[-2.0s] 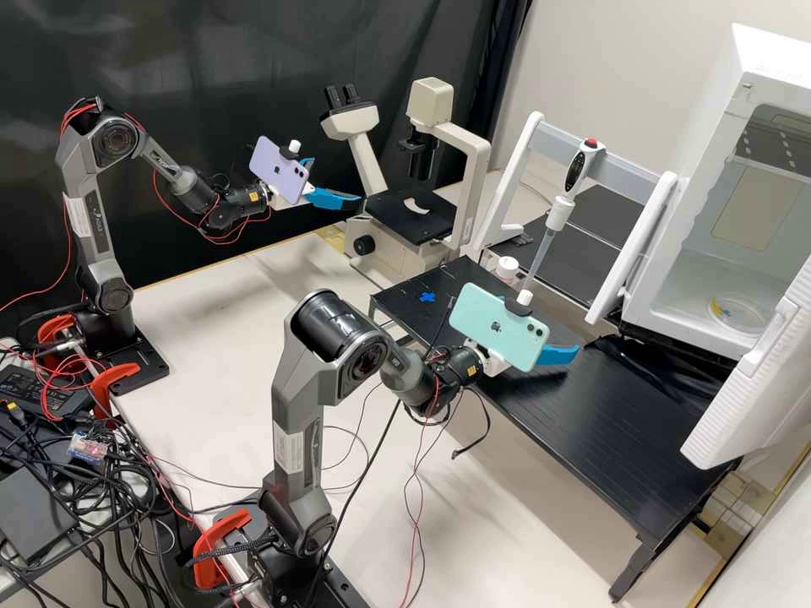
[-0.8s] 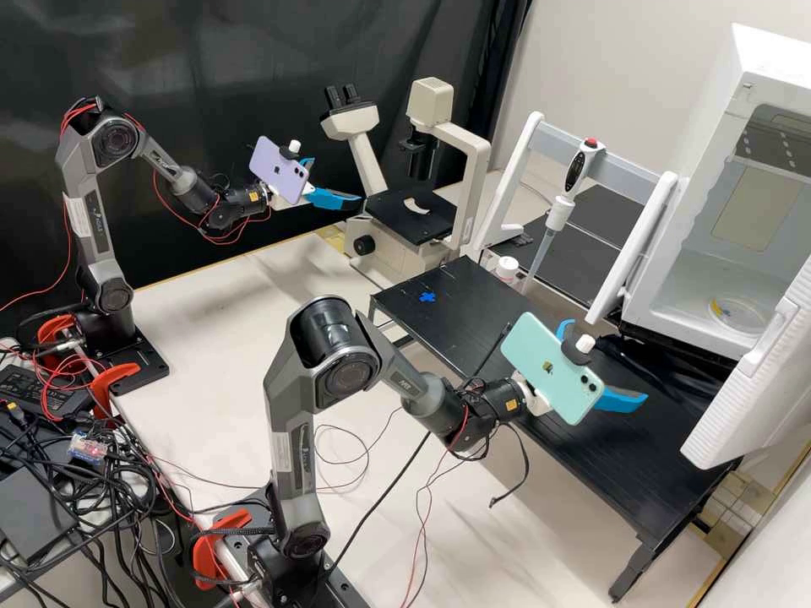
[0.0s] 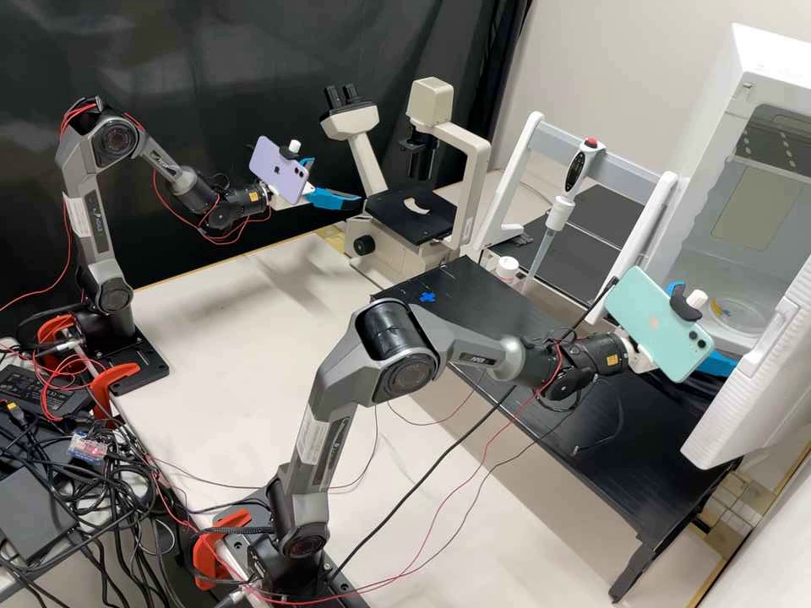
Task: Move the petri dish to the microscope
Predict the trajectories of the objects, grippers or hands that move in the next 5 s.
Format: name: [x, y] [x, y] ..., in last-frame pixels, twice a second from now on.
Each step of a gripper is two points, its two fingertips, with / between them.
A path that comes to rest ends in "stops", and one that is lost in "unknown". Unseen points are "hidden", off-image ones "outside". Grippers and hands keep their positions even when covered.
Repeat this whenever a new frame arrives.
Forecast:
clear petri dish: [738, 314] [738, 314] hidden [738, 314] [738, 314] [738, 314] [738, 314] [738, 314] [738, 315] [740, 317] [736, 335]
robot's right gripper: [753, 367]/[687, 290] [769, 348]/[701, 279] [780, 337]/[708, 275] [757, 339]/[685, 284] [759, 342]/[686, 287] [763, 346]/[692, 291] [754, 339]/[712, 304] [763, 346]/[722, 310] [766, 353]/[725, 316] [762, 358]/[721, 321] [755, 379]/[717, 338]

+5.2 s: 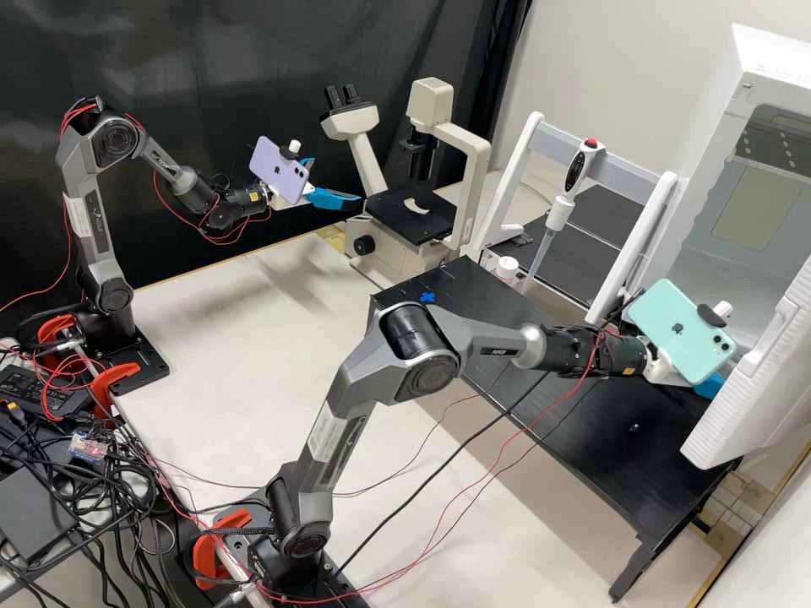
clear petri dish: [734, 342] [655, 299] [530, 233] [445, 203] hidden hidden hidden hidden hidden hidden hidden
robot's right gripper: [746, 389]/[710, 345] [681, 328]/[635, 286] [552, 237]/[497, 213] [469, 213]/[416, 204] [436, 204]/[387, 200] [431, 206]/[385, 203] [434, 214]/[390, 211] [431, 206]/[387, 202] [441, 203]/[399, 199] [464, 208]/[394, 202] [458, 216]/[388, 211]

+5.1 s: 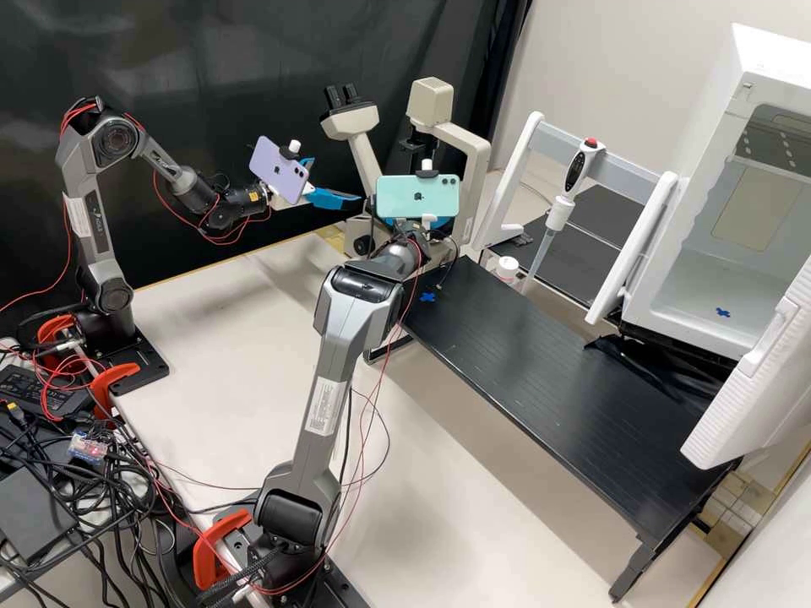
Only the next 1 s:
robot's right gripper: [454, 213]/[383, 208] [436, 200]/[359, 203] [449, 207]/[364, 209]

